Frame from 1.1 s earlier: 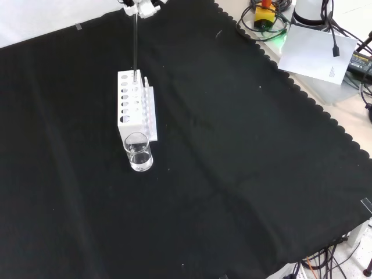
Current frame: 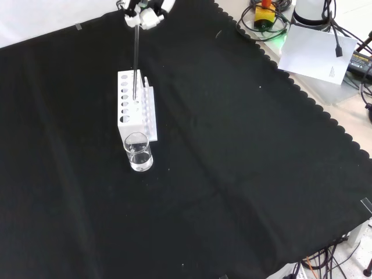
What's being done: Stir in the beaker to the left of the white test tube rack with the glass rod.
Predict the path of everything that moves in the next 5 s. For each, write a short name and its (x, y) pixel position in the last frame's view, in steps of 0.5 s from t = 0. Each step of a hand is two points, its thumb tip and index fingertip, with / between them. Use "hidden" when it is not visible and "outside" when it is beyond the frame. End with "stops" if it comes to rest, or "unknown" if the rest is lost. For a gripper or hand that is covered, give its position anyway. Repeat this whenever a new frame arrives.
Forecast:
glass rod: (137, 56) (142, 74) (151, 91) (143, 99) (139, 109) (139, 123) (135, 128) (130, 120) (140, 122) (135, 126) (135, 127)
five-fingered robot hand: (144, 24)/(133, 23) (149, 42)/(139, 41) (158, 59)/(148, 59) (149, 70)/(139, 71) (144, 84)/(134, 85) (144, 99)/(134, 101) (139, 105)/(130, 107) (133, 98)/(124, 99) (145, 99)/(135, 101) (139, 104)/(130, 106) (139, 105)/(130, 108)

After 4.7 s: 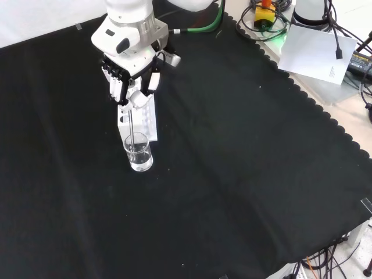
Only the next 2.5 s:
glass rod: (131, 127) (137, 128) (139, 130) (141, 127) (144, 124) (139, 122)
five-fingered robot hand: (135, 105)/(126, 107) (141, 105)/(132, 108) (143, 107)/(133, 109) (146, 104)/(136, 106) (148, 101)/(139, 103) (144, 99)/(134, 102)

